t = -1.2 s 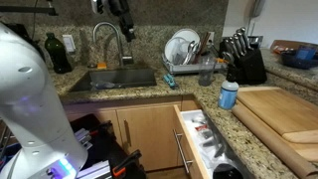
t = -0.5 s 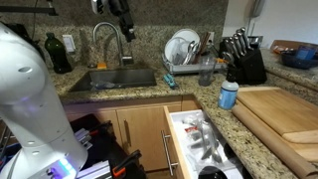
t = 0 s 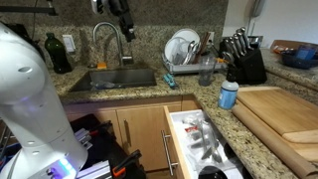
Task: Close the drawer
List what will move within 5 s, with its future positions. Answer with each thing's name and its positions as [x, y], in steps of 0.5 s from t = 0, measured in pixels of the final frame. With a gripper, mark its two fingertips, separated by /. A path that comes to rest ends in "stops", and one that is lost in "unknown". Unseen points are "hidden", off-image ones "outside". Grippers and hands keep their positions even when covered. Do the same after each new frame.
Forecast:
gripper: [134, 38]/[130, 41] [135, 38]/[131, 41] [135, 65]/[138, 65] [140, 65]/[145, 66] [143, 86]/[156, 84] [133, 100]/[148, 98] [129, 113]/[147, 113] [120, 150]/[143, 149] [124, 167]/[148, 164] outside/[165, 177] outside

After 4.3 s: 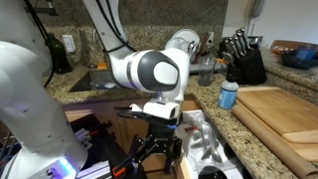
wooden cutlery drawer: [199, 147] [202, 147] [204, 147] [208, 147] [215, 146] [217, 146] [217, 146] [218, 146] [225, 149] stops
gripper: [139, 174]/[165, 170] outside outside outside outside outside outside outside outside outside outside/[212, 173]

